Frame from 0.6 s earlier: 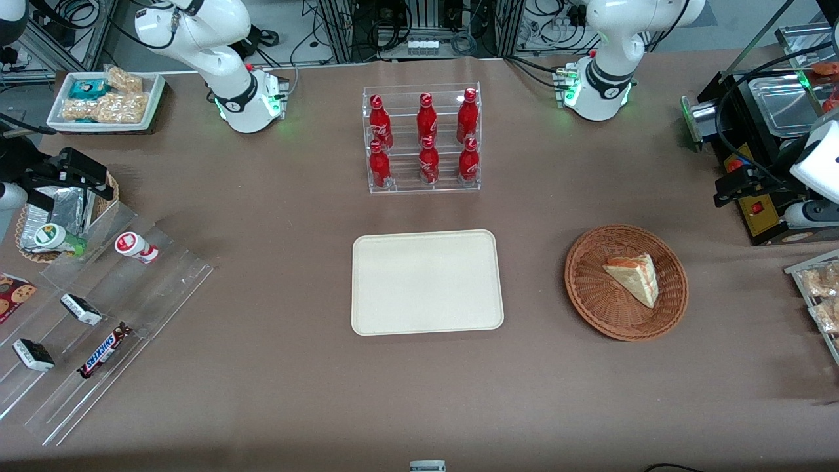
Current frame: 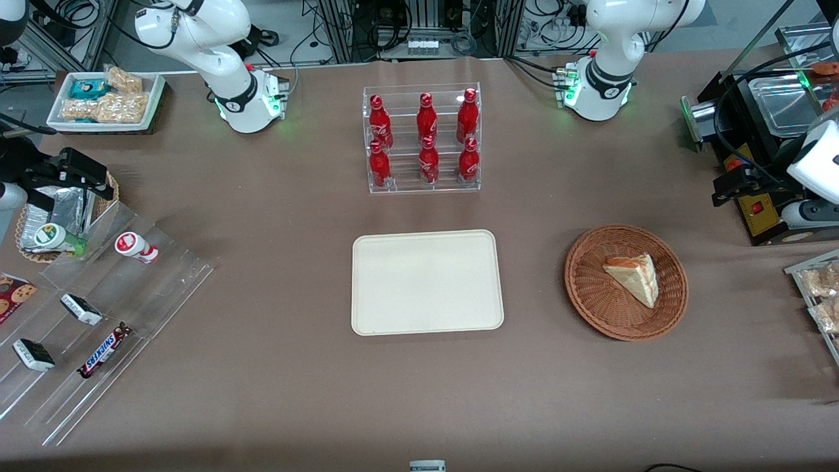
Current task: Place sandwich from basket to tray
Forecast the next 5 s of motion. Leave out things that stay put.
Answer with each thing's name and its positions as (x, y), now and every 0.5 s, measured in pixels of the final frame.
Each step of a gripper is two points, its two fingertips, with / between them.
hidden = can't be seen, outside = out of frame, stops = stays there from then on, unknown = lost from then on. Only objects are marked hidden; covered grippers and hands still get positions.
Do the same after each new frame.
triangular sandwich: (634, 278) (634, 278) (634, 278) (634, 278) (634, 278) (634, 278) (637, 281) (614, 287) (559, 285) (495, 275) (440, 269)
gripper: (716, 202)/(770, 201) (703, 205)/(754, 204) (674, 241)/(719, 241) (656, 253)/(695, 246) (656, 270)/(681, 243) (642, 275)/(659, 246) (635, 274)/(644, 259) (631, 278)/(635, 272) (542, 276)/(547, 273) (473, 251)/(479, 250) (440, 247)/(445, 246)

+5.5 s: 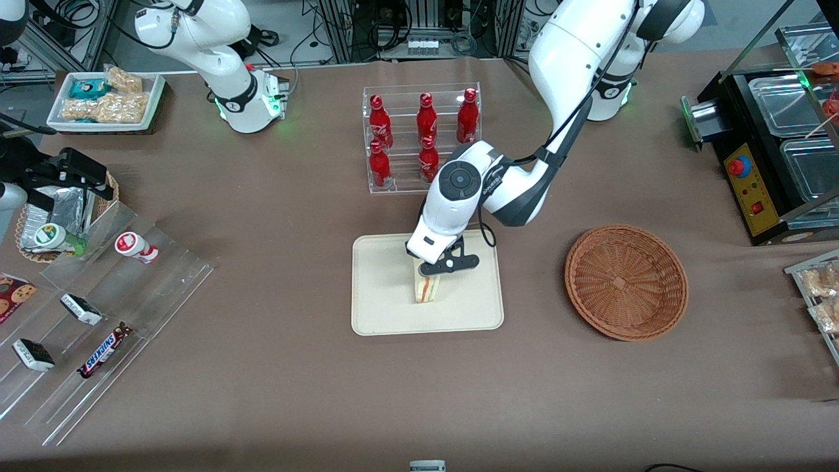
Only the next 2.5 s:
gripper: (425, 259)/(432, 258) (411, 263)/(441, 257) (448, 259)/(485, 246) (550, 258)/(591, 246) (634, 234)/(681, 228) (695, 217)/(746, 213)

